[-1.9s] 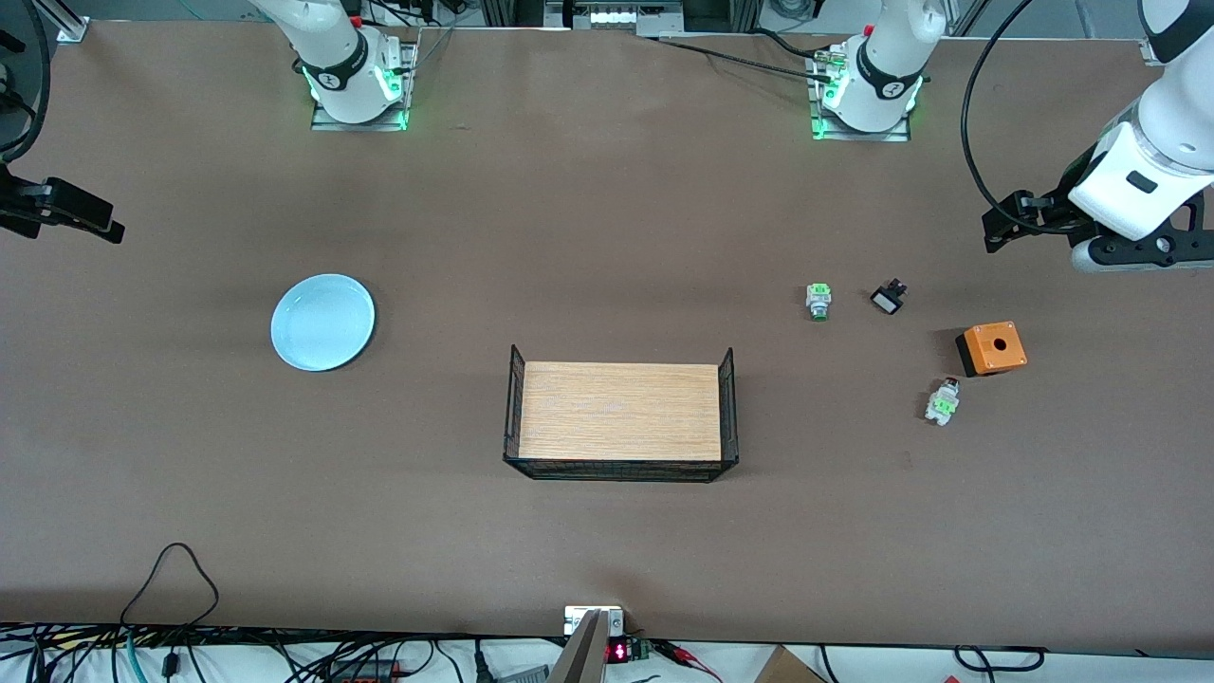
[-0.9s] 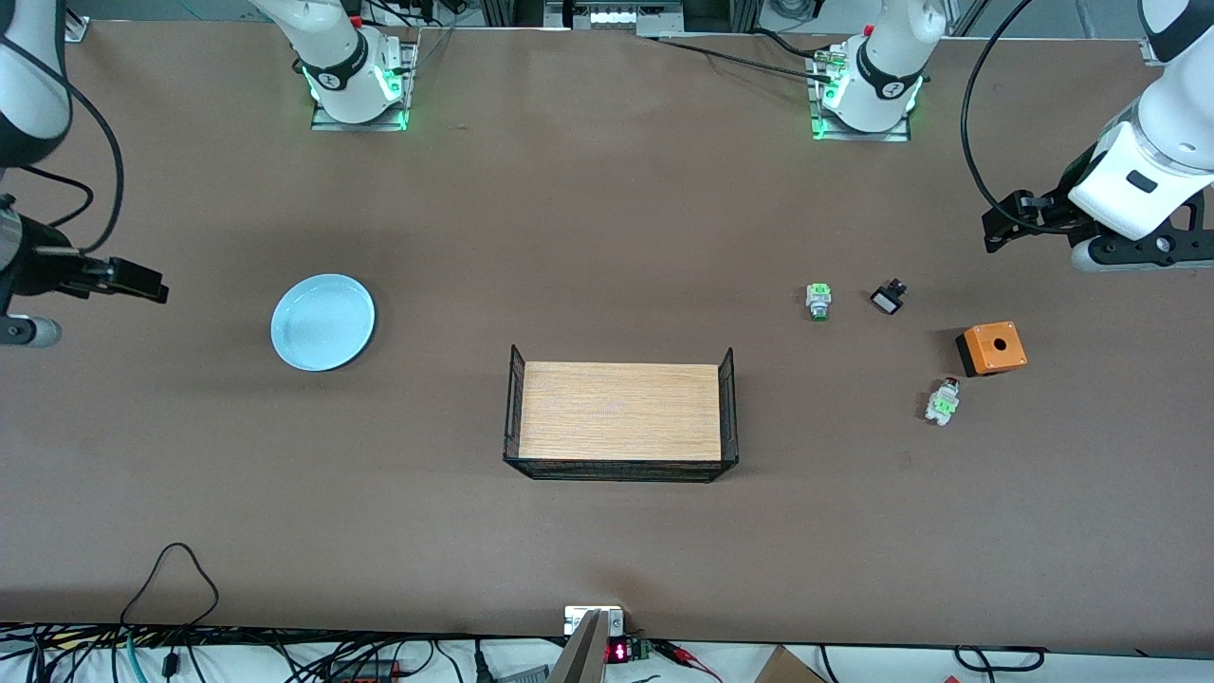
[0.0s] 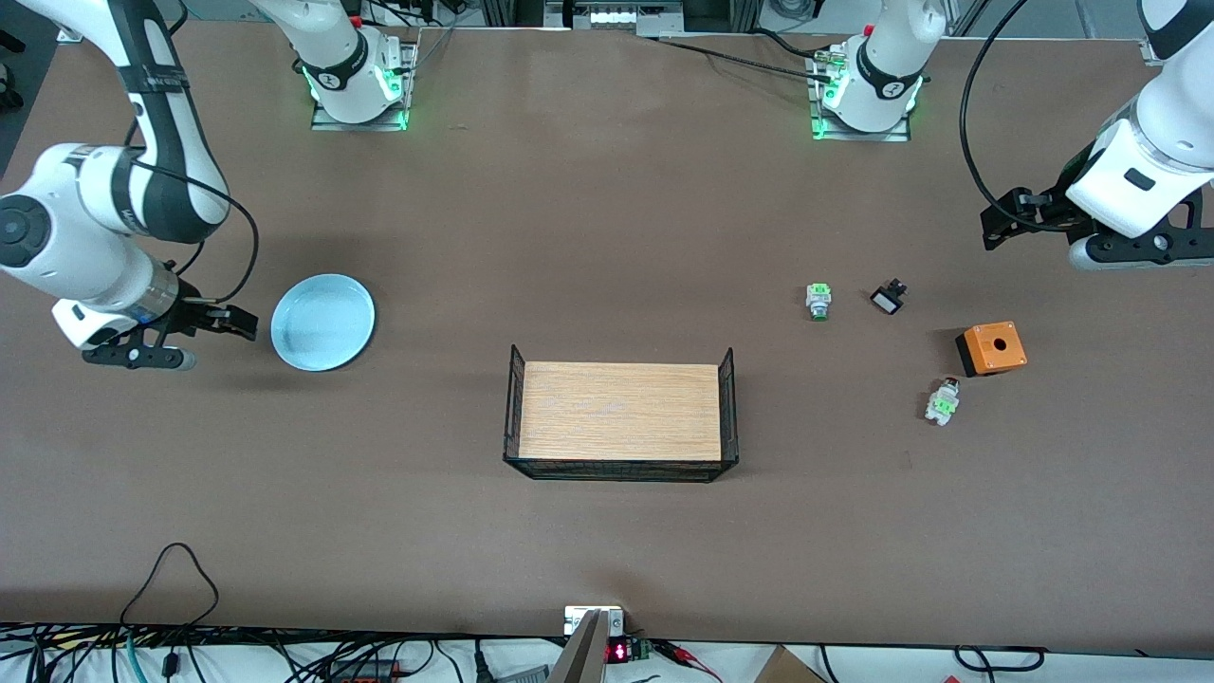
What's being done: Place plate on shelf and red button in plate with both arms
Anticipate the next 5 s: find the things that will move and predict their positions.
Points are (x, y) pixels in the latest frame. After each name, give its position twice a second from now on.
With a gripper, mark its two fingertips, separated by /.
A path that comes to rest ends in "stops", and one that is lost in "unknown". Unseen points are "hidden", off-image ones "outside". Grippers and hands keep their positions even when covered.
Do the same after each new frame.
light blue plate: (322, 323) (322, 323) (322, 323) (323, 323) (329, 323) (336, 322) (326, 315) (387, 308) (472, 315) (524, 327) (567, 345)
robot's right gripper: (194, 331)/(250, 335) (227, 317)/(278, 321) (245, 310)/(293, 315) (269, 310)/(289, 312) (282, 313)/(286, 313) (282, 308)/(283, 308) (268, 293)/(269, 293) (333, 272)/(334, 273) (425, 268)/(426, 269) (483, 275)/(484, 276) (528, 297)/(529, 299)

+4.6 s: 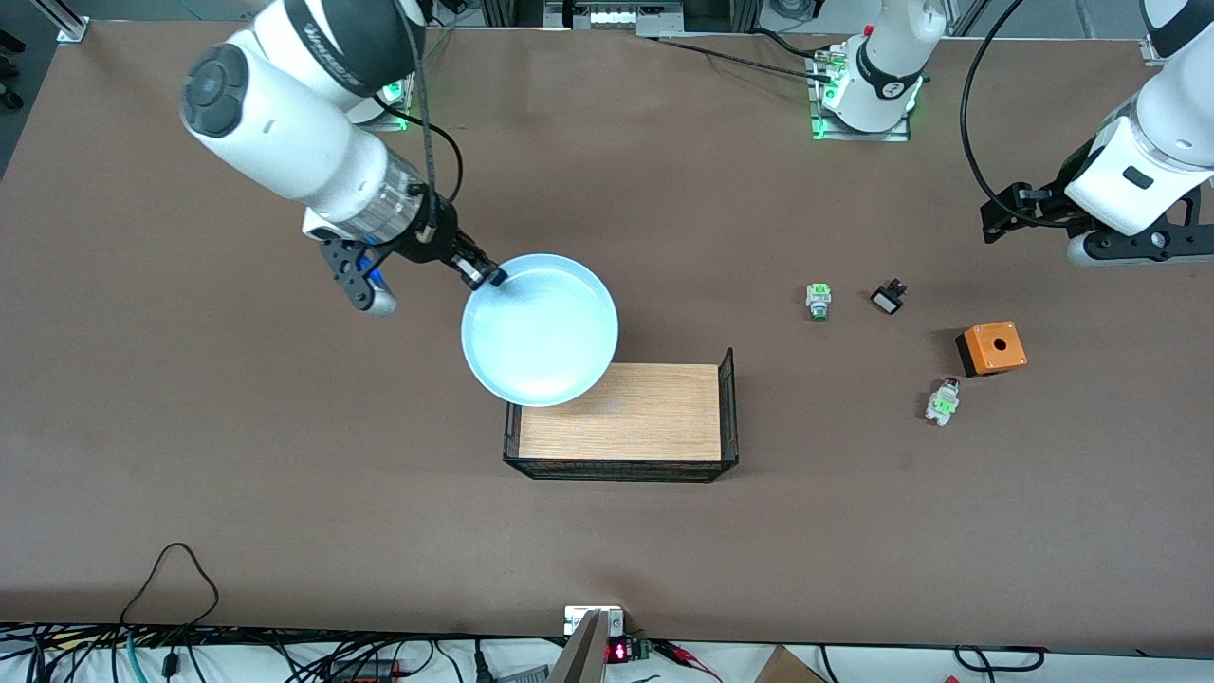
light blue plate: (539, 330) (576, 350) (597, 366) (606, 380) (609, 389) (611, 393) stops
robot's left gripper: (988, 236)/(1065, 232) (988, 236)/(1065, 232) (988, 236)/(1065, 232) (988, 236)/(1065, 232) (988, 236)/(1065, 232) (988, 236)/(1065, 232) (989, 236)/(1065, 232) (989, 236)/(1065, 232) (991, 236)/(1068, 231) (972, 236)/(1045, 232) (989, 319)/(1055, 333)
robot's right gripper: (499, 278)/(500, 280) (539, 303)/(540, 304) (568, 319)/(569, 320) (570, 331)/(571, 332) (571, 341)/(572, 342) (573, 348)/(574, 349) (575, 350)/(576, 351) (575, 330)/(601, 353) (553, 292)/(596, 327) (481, 259)/(527, 298) (309, 295)/(363, 330)

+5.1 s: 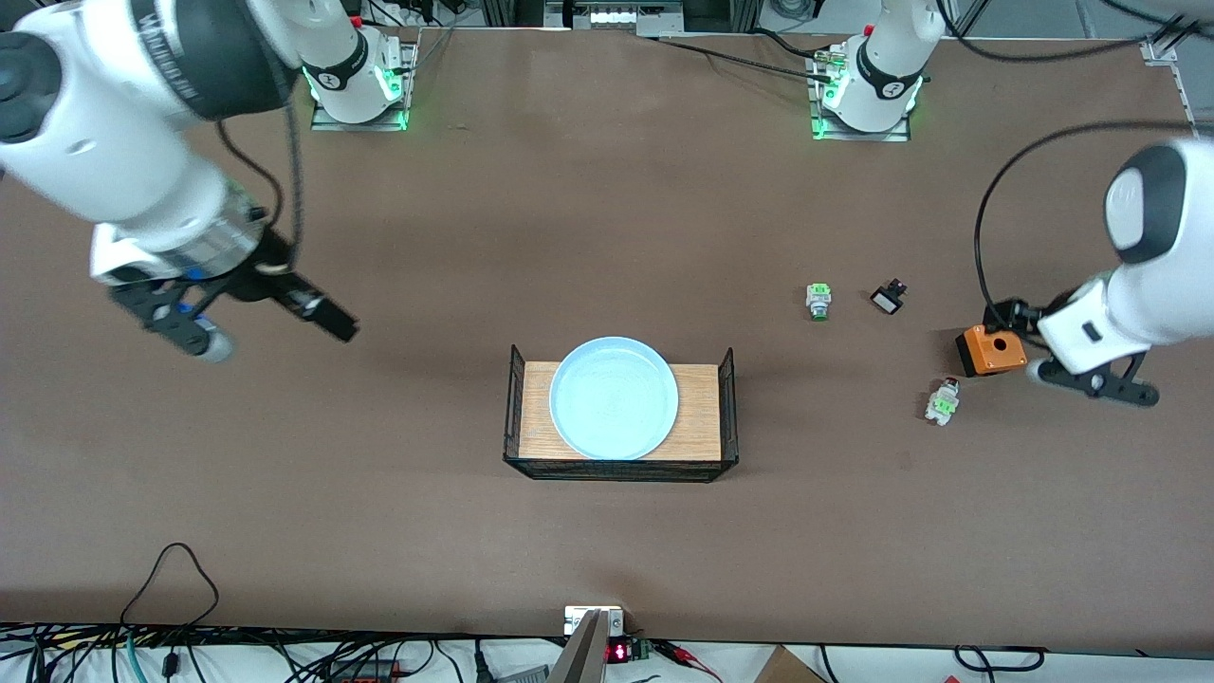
red button with white-green body: (943, 400) (943, 400) (943, 400) hidden hidden (945, 395) (848, 365) (720, 356) hidden hidden (620, 402)
robot's left gripper: (989, 329)/(1054, 345) (950, 387)/(1005, 407) (924, 396)/(974, 417) (917, 392)/(963, 413) (930, 402)/(951, 413) (945, 397)/(967, 411) (837, 360)/(861, 375) (701, 334)/(729, 343) (633, 395)/(659, 404) (599, 387)/(624, 397) (608, 395)/(632, 406)
robot's right gripper: (294, 299)/(347, 334) (147, 321)/(208, 344) (47, 305)/(118, 316) (39, 271)/(113, 278) (44, 247)/(118, 252) (35, 245)/(111, 250) (42, 241)/(119, 242) stops

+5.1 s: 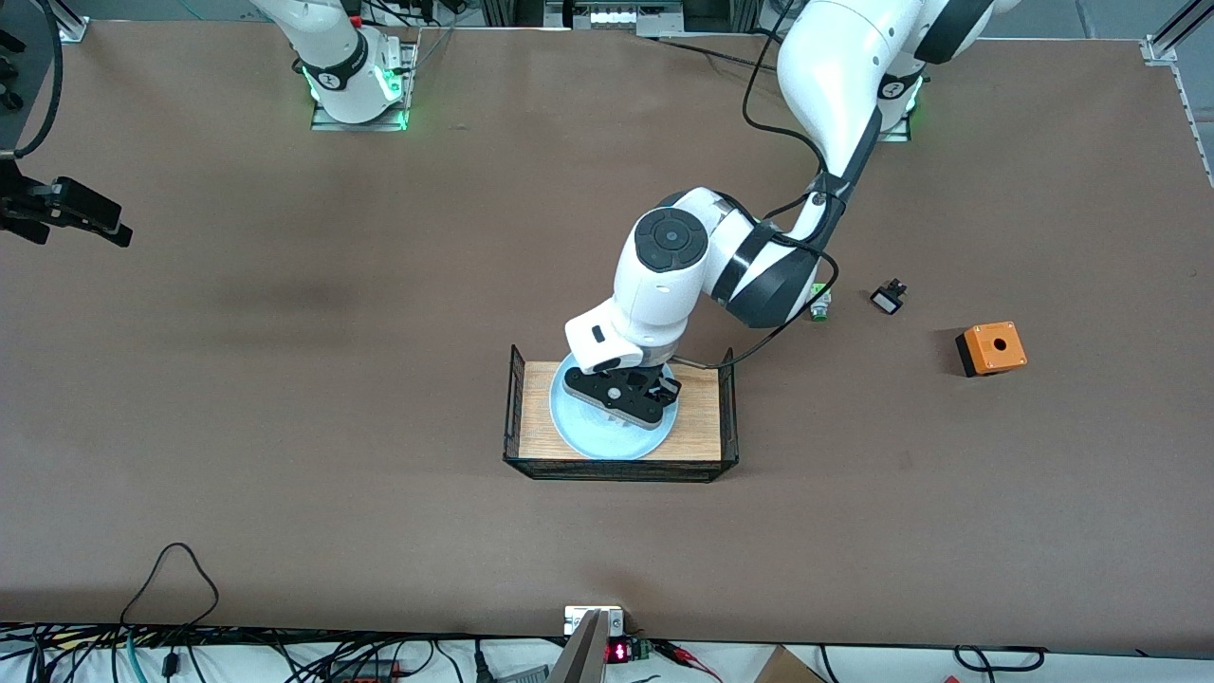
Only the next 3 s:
robot's left gripper: (607, 397)/(631, 408) (594, 391)/(645, 414) (628, 346)/(690, 370) (795, 294)/(867, 314) (872, 276)/(945, 292) (949, 288)/(1020, 305) (974, 245)/(1048, 255)

